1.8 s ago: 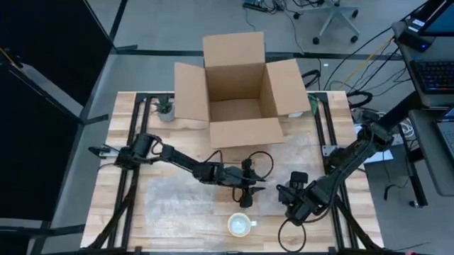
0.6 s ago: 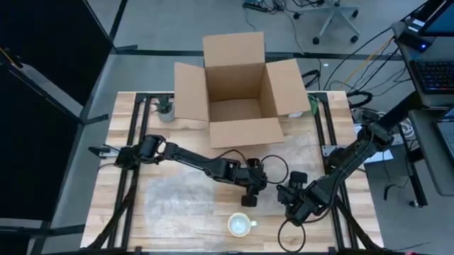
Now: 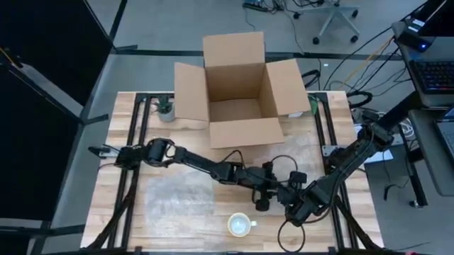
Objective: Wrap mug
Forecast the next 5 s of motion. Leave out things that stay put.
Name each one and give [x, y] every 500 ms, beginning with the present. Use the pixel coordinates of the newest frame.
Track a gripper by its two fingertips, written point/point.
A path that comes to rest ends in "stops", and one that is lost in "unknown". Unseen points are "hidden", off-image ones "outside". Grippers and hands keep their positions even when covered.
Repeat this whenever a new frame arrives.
right gripper: [283, 198]/[286, 191] [284, 198]/[287, 192] [285, 201]/[288, 190] [287, 207]/[290, 192] [286, 206]/[290, 193] [291, 205]/[294, 191] [295, 201]/[298, 189] [297, 196]/[301, 187] [298, 193]/[302, 185] [296, 193]/[300, 185] [294, 193]/[297, 185]

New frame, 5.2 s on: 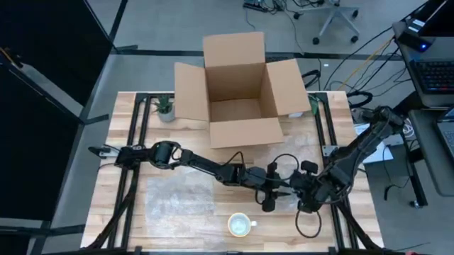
left gripper: [292, 194]/[292, 186] [290, 192]/[290, 183] [288, 183]/[288, 175] [288, 175]/[287, 168] [289, 182]/[289, 174] [290, 189]/[291, 181] stops
right gripper: [293, 193]/[297, 185] [291, 192]/[295, 185] [290, 192]/[294, 185] [290, 192]/[294, 185] [291, 191]/[295, 184] [292, 191]/[296, 184] [292, 191]/[296, 184] [292, 194]/[295, 184] [295, 199]/[299, 183] [295, 212]/[299, 195] [289, 203]/[294, 189]

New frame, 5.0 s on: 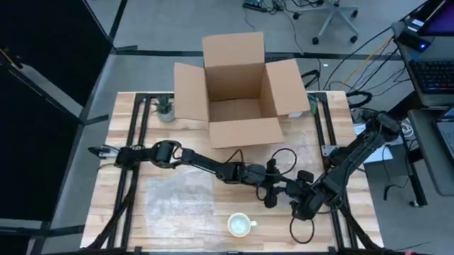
right gripper: [289, 203]/[294, 189] [292, 205]/[295, 189] [292, 206]/[296, 190] [292, 206]/[296, 190] [293, 204]/[296, 189] [296, 201]/[300, 186] stops

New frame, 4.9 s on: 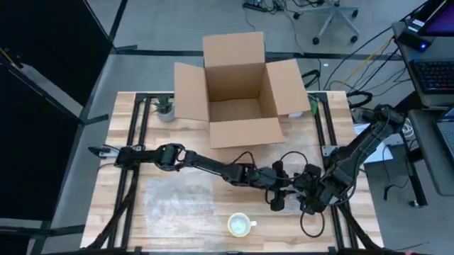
right gripper: [296, 198]/[300, 184] [299, 196]/[303, 182] [307, 203]/[310, 189] [309, 209]/[311, 195] [300, 208]/[304, 195] [295, 206]/[299, 194] [296, 207]/[299, 194] [297, 208]/[300, 195] [300, 205]/[303, 191] [296, 201]/[300, 188] [293, 204]/[298, 191]

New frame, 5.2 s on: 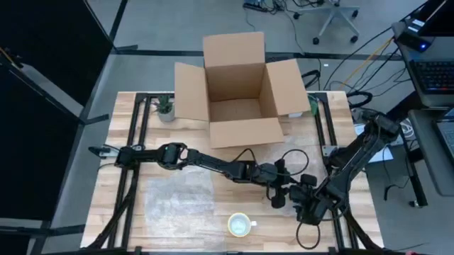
clear bubble wrap sheet: [289, 176] [289, 176] [289, 177] [288, 178] [287, 181] [285, 185] [285, 187] [286, 187] [287, 186] [291, 187] [294, 187]
left gripper: [299, 190]/[299, 181] [299, 190]/[299, 181] [297, 190]/[297, 182] [288, 193]/[288, 186] [276, 188]/[276, 181] [261, 178]/[262, 171] [252, 178]/[254, 173] [250, 178]/[251, 175] [250, 175]/[250, 173] [256, 177]/[257, 175] [262, 179]/[263, 177]
right gripper: [292, 207]/[297, 193] [296, 208]/[299, 194] [297, 205]/[300, 191] [294, 205]/[292, 192] [292, 206]/[286, 195] [293, 208]/[287, 200] stops

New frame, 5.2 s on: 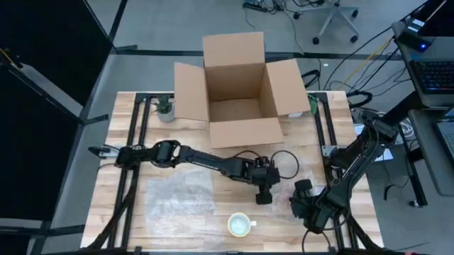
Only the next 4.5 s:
clear bubble wrap sheet: [295, 188] [300, 188] [301, 189] [304, 190] [304, 191] [305, 192] [305, 191] [304, 190] [305, 185] [306, 184]
left gripper: [265, 180]/[265, 178] [275, 184]/[276, 182] [276, 185]/[276, 183] [277, 187]/[278, 185] [277, 187]/[278, 185] [277, 187]/[278, 185] [277, 187]/[278, 185] [290, 196]/[291, 194] [295, 196]/[296, 194] [296, 196]/[297, 193]
right gripper: [294, 205]/[289, 199] [295, 205]/[290, 198] [296, 205]/[293, 198] [298, 205]/[297, 196] [299, 208]/[299, 193] [308, 223]/[311, 208] [303, 216]/[305, 202] [300, 212]/[302, 199] [299, 211]/[301, 198] [305, 206]/[306, 194]

